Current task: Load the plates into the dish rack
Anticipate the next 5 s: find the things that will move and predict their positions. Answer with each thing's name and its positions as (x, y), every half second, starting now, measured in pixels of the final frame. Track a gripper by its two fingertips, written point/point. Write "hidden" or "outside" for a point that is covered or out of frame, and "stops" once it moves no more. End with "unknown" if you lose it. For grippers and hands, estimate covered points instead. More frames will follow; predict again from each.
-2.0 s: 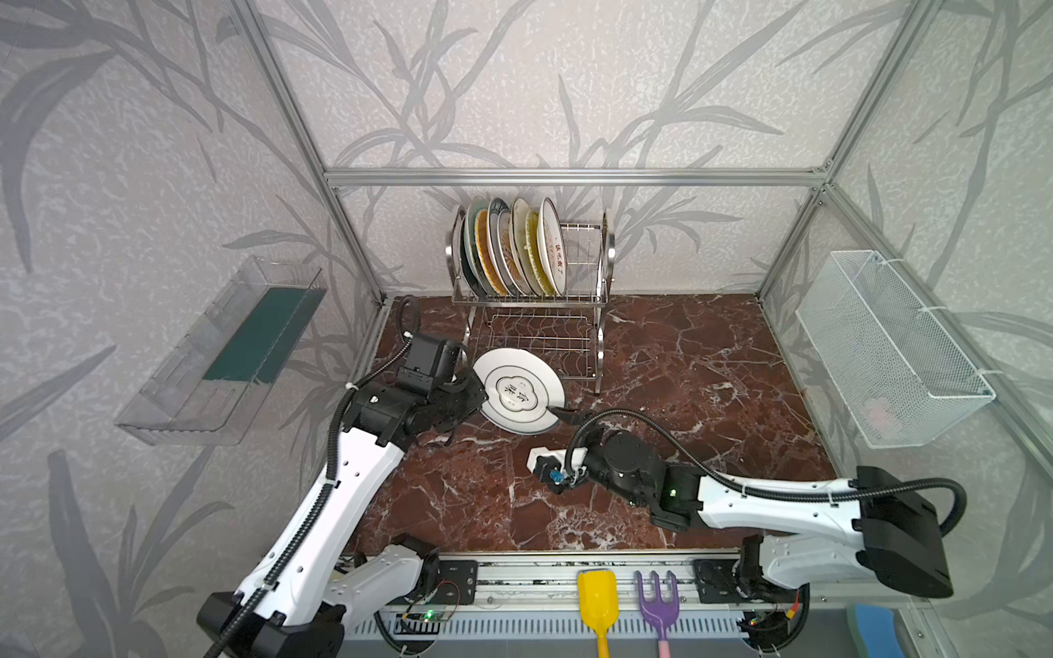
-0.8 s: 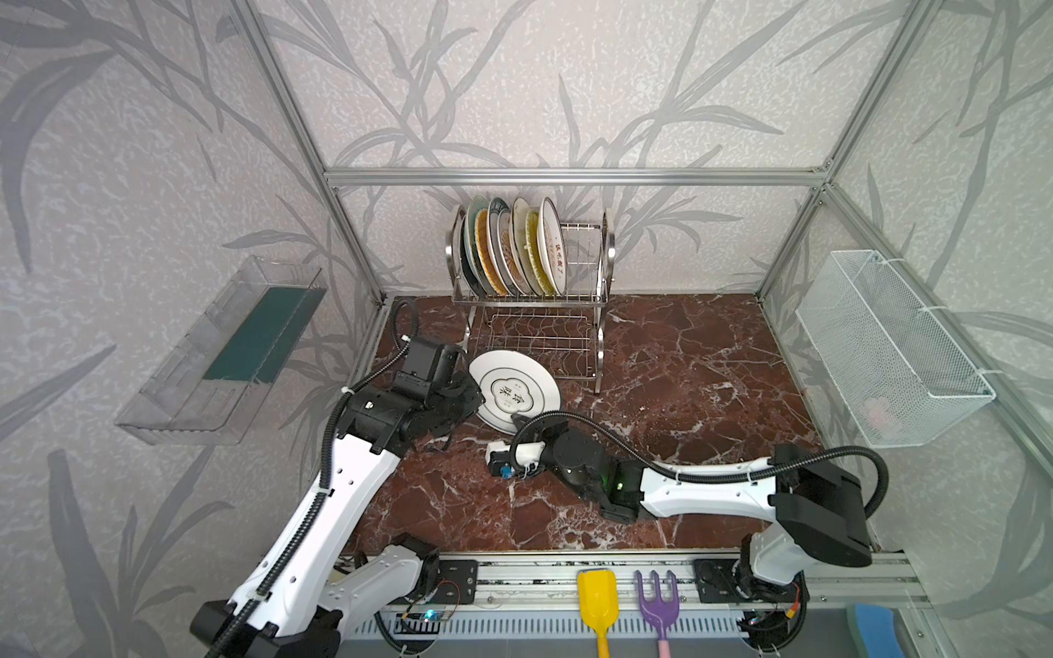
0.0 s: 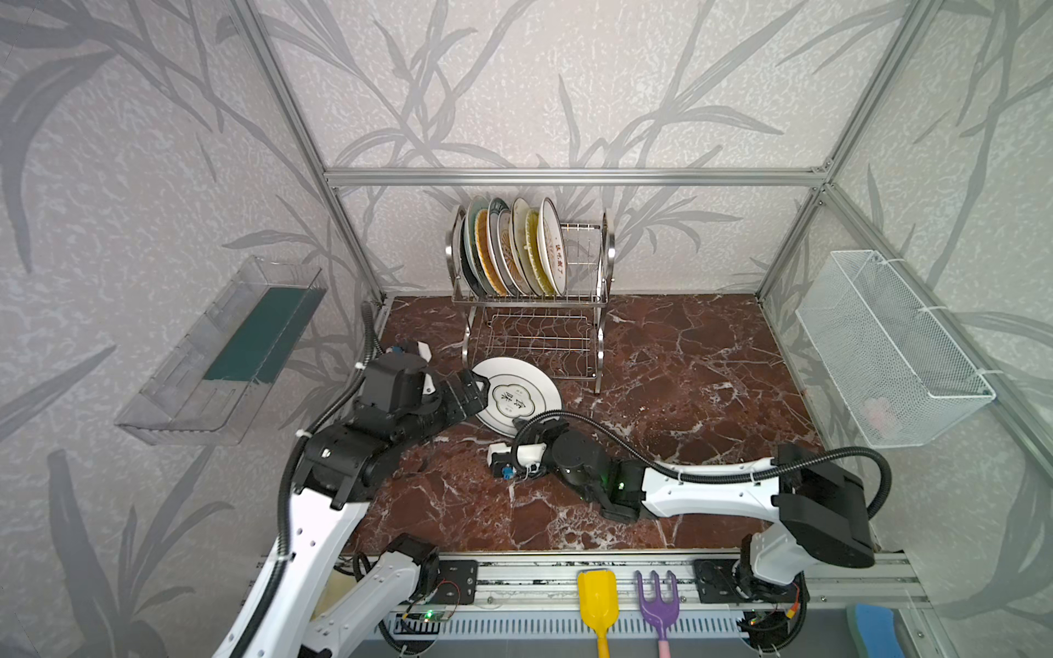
white plate with black emblem: (515, 396) (532, 360) (550, 309) (557, 276) (565, 242) (570, 219) (568, 231) (568, 238) (569, 244) stops
robot's left gripper: (447, 404)/(488, 382) (433, 404)/(473, 408) (444, 411)/(483, 425) (449, 422)/(486, 435) stops
robot's right gripper: (514, 424)/(515, 419) (534, 408)/(537, 402) (553, 342)/(558, 337) (588, 222)/(594, 221) (562, 219)/(567, 218) (560, 218)/(565, 217) (560, 228)/(565, 227) (562, 230)/(567, 230) (563, 237)/(568, 237) (563, 243)/(570, 242) (560, 247)/(575, 246)

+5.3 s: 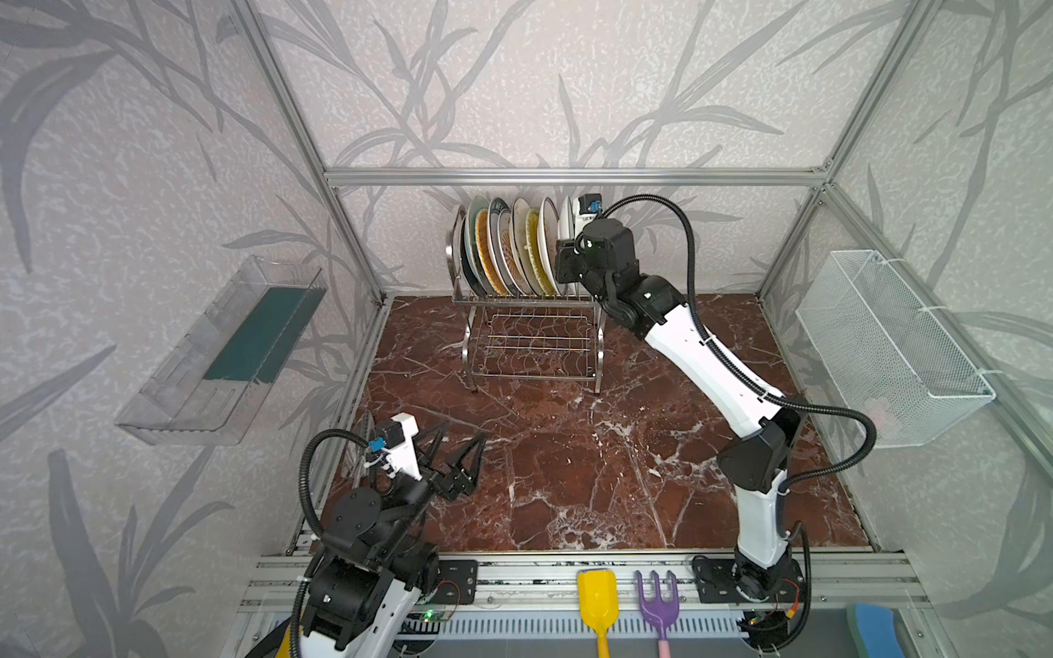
robot's left gripper: (449, 422)/(485, 434) (449, 422)/(485, 435) (449, 422)/(485, 435) (448, 422)/(484, 435) (448, 422)/(484, 434) (452, 413)/(487, 406) (412, 402)/(454, 384) (402, 389)/(444, 374) (402, 397)/(444, 385) (396, 398)/(437, 385) (401, 389)/(442, 379)
robot's right gripper: (559, 241)/(574, 240) (554, 239)/(571, 238) (561, 223)/(578, 223) (625, 221)/(651, 219) (690, 332)/(737, 329) (686, 373)/(736, 371) (693, 391)/(738, 396) (685, 395)/(727, 396) (676, 389)/(717, 387) stops

